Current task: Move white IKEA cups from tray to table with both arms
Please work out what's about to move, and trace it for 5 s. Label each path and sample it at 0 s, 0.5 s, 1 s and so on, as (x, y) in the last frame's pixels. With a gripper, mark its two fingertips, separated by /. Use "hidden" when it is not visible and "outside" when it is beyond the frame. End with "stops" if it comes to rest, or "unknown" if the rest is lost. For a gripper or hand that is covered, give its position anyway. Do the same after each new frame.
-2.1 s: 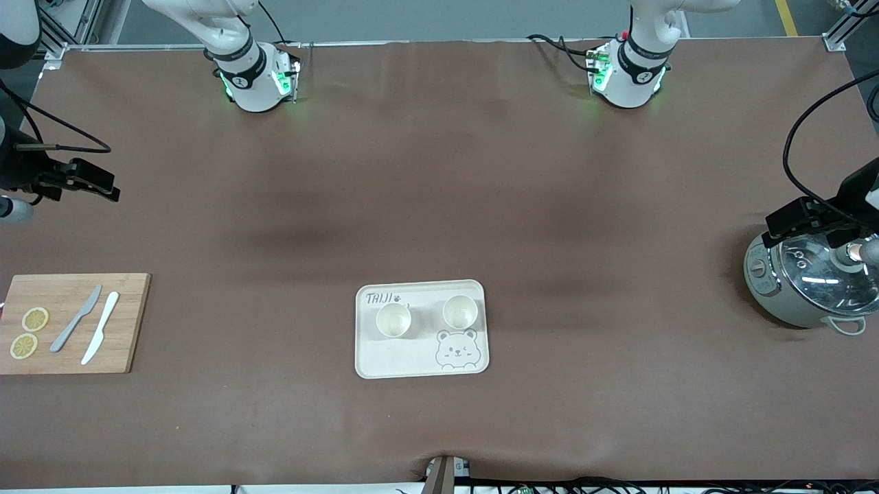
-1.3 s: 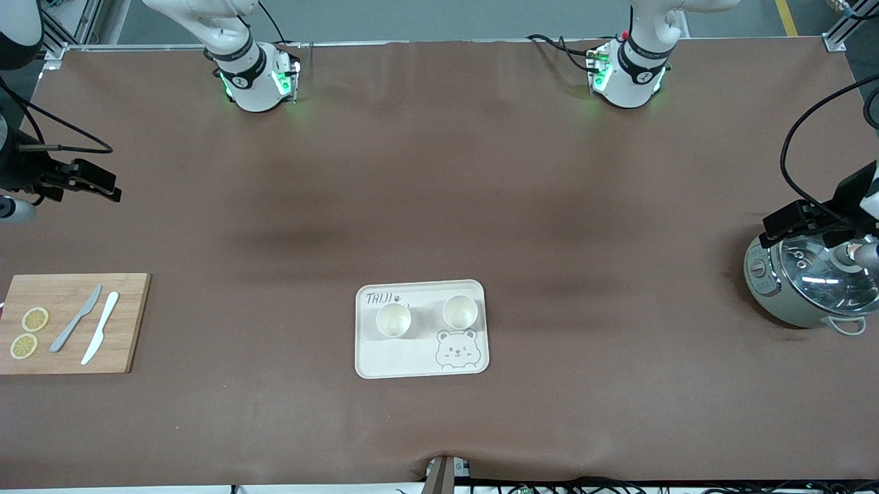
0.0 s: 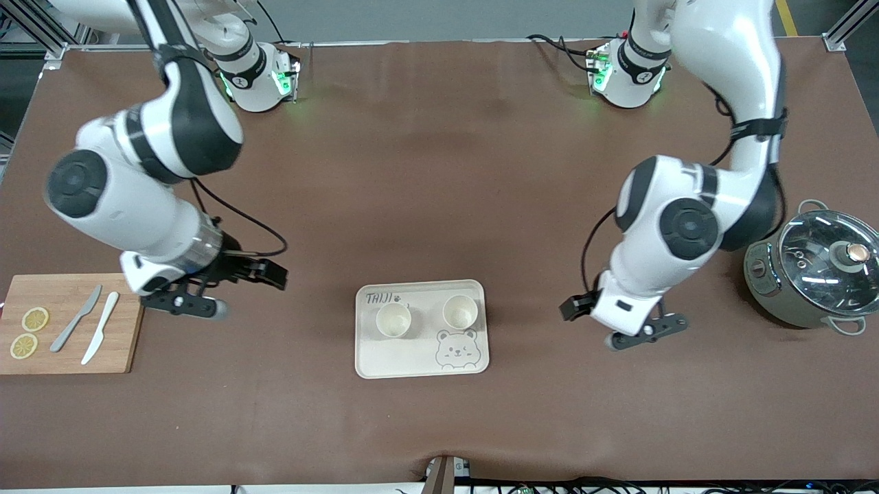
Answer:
white cup: (394, 320) (394, 320) (394, 320) (394, 320) (394, 320) (394, 320) (393, 320) (388, 321) (386, 321) (365, 326) (306, 330)
white cup: (460, 312) (460, 312) (460, 312) (460, 312) (460, 312) (461, 313) (469, 322) (502, 332) (544, 336) (597, 342) (633, 344)
robot's left gripper: (571, 316)/(613, 303) (505, 329)/(542, 313) (471, 321)/(507, 307) (459, 312)/(494, 299) (460, 311)/(485, 301) (471, 309)/(473, 309) (478, 318)/(479, 317) (513, 328)/(514, 328) (555, 333)/(556, 332) (611, 339)/(612, 338) (659, 343)/(660, 342)
robot's right gripper: (239, 278)/(283, 284) (307, 298)/(346, 307) (331, 309)/(368, 316) (343, 313)/(379, 320) (356, 316)/(391, 321) (359, 318)/(393, 323) (368, 321)/(389, 324) (378, 323)/(380, 323) (378, 324)/(380, 324) (360, 330)/(362, 330) (277, 338)/(279, 338)

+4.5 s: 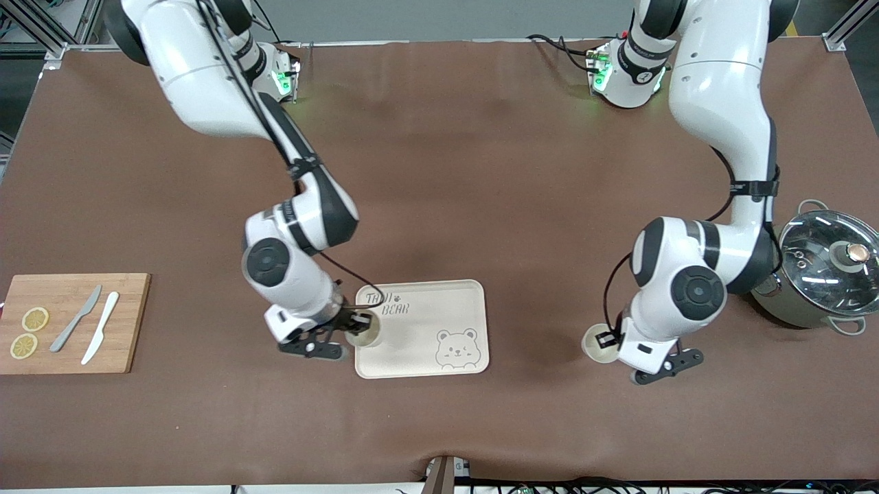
white cup: (363, 327) (300, 330) (238, 334) (224, 336) stops
white cup: (602, 343) (637, 344) (672, 344) (682, 342) stops
robot's left gripper: (615, 339)/(616, 339) (664, 343)/(665, 343) (694, 340)/(695, 339) (692, 339)/(698, 336) (687, 345)/(710, 335) (709, 357)/(747, 342) (738, 330)/(783, 320) (755, 290)/(806, 284) (767, 264)/(821, 258) (766, 259)/(822, 255) (773, 257)/(831, 255)
robot's right gripper: (353, 331)/(354, 331) (273, 339)/(275, 338) (218, 344)/(220, 344) (215, 342)/(216, 342) (220, 346)/(222, 346) (220, 348)/(223, 346) (203, 354)/(232, 342) (189, 349)/(226, 335) (132, 316)/(175, 305) (36, 233)/(91, 228) (29, 206)/(84, 205)

